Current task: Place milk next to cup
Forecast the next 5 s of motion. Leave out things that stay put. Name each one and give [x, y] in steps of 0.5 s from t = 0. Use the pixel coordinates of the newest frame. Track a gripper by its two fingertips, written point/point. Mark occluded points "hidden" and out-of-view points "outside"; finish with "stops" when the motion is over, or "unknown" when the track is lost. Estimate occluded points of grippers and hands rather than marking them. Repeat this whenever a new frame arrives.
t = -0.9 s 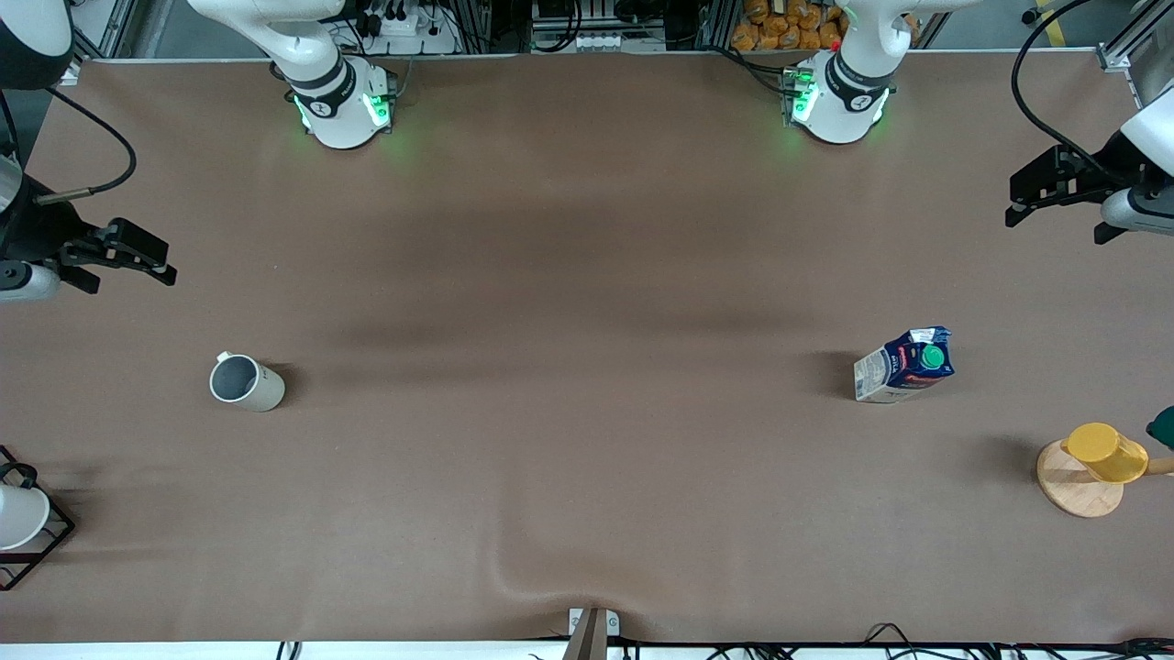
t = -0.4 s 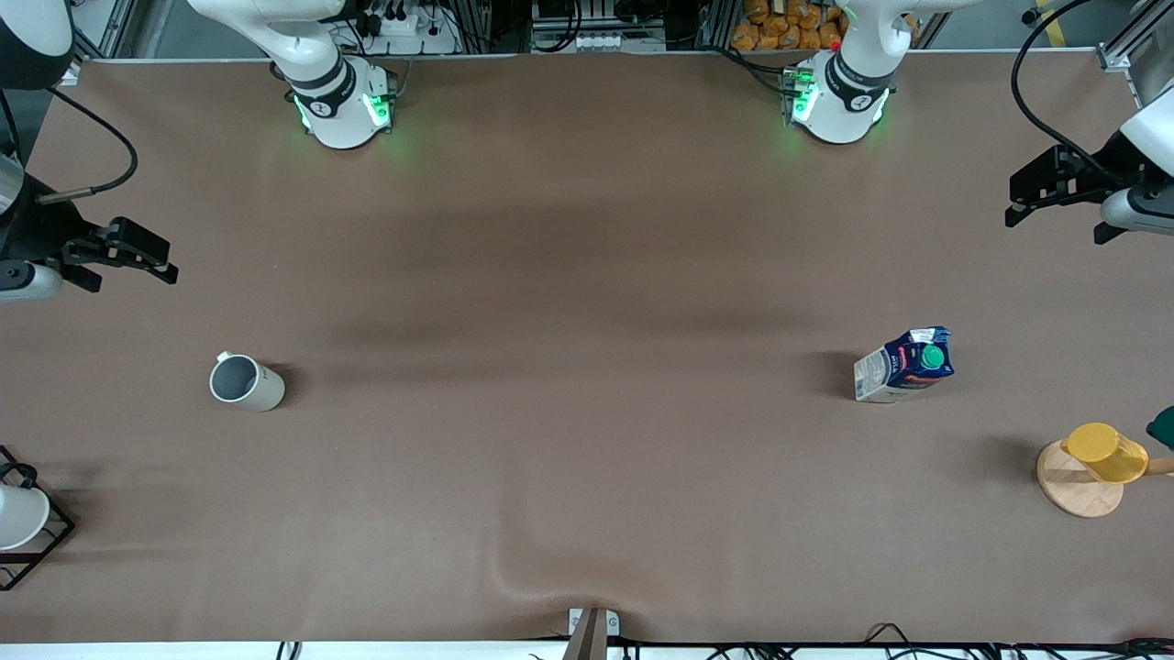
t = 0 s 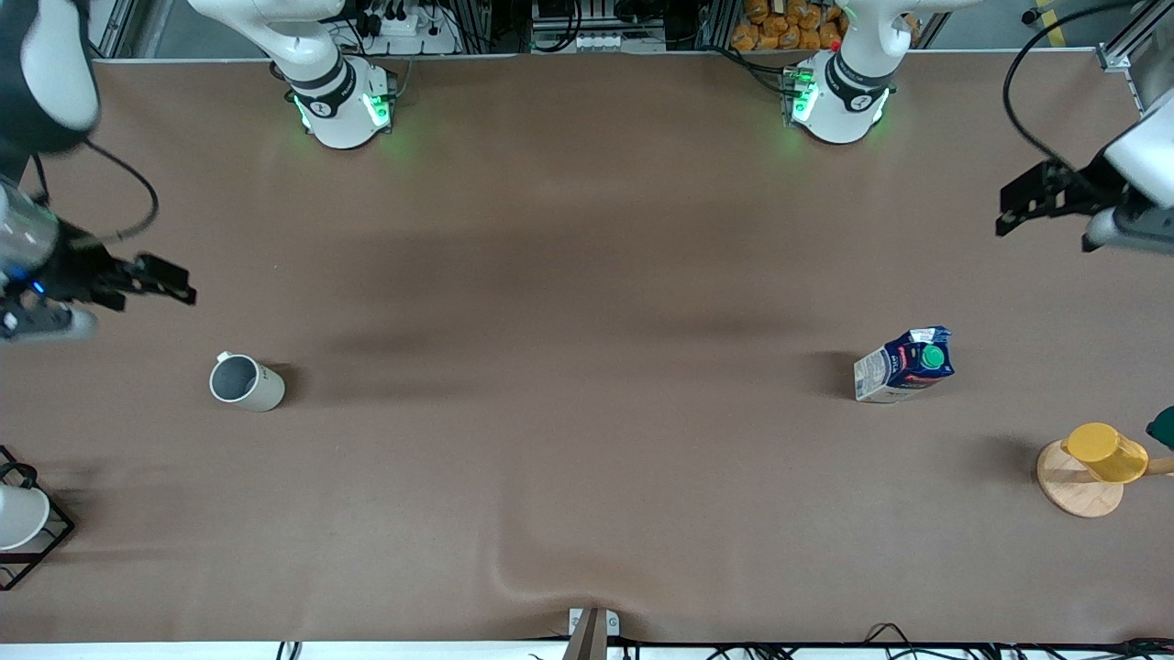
grey mug: [246, 381] [246, 381] [246, 381] [246, 381] [254, 380] [323, 367] [452, 355] [553, 359] [614, 368] stops
blue and white milk carton: [903, 367] [903, 367] [903, 367] [903, 367] [903, 369] [911, 367] [877, 346] [845, 333] [831, 329] [820, 325] [803, 321]
robot's left gripper: [1000, 232]/[1080, 245] [938, 314]/[1003, 317] [910, 350]/[969, 348] [898, 347]/[954, 346] [900, 356]/[936, 355] [925, 367]/[944, 366] [893, 323]/[914, 323] [849, 307]/[869, 306] [845, 305]/[865, 304] [837, 303]/[858, 303] [784, 289]/[803, 287]
robot's right gripper: [127, 304]/[192, 298] [154, 365]/[208, 363] [174, 385]/[224, 381] [192, 389]/[224, 384] [227, 386]/[229, 386] [272, 364]/[275, 364] [434, 334]/[437, 336] [564, 345]/[565, 347] [600, 352]/[602, 353] [582, 341]/[601, 361] [425, 332]/[472, 366]

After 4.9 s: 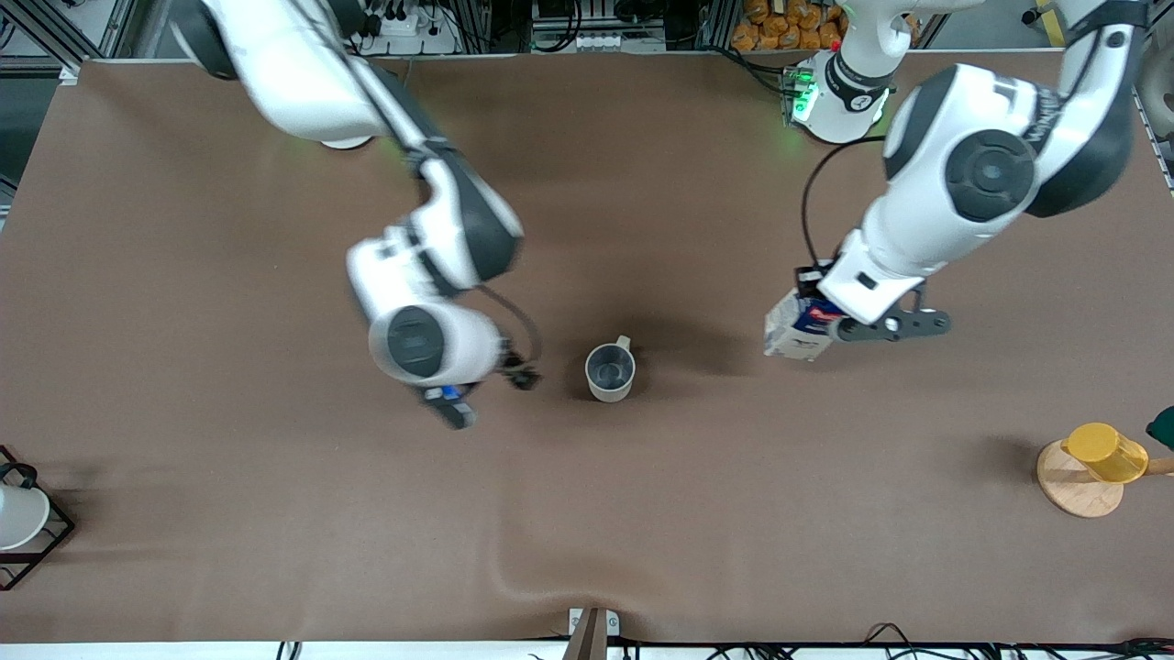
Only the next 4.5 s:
blue and white milk carton: [803, 321] hidden hidden hidden [620, 293] stops
robot's left gripper: [815, 298]/[835, 296] [683, 267]/[702, 263] [602, 251]/[619, 247] [605, 267]/[622, 265] [610, 279]/[626, 277] [611, 293]/[628, 290] [593, 293]/[633, 287] [607, 287]/[668, 276] [856, 329]/[925, 313] [988, 254]/[1070, 252]
robot's right gripper: [486, 330]/[526, 367] [263, 357]/[319, 377] [169, 373]/[229, 382] [126, 331]/[188, 339] [89, 276]/[153, 282] [78, 283]/[144, 287] [68, 276]/[135, 279] [70, 277]/[139, 279] [55, 278]/[126, 280] [33, 275]/[107, 277]

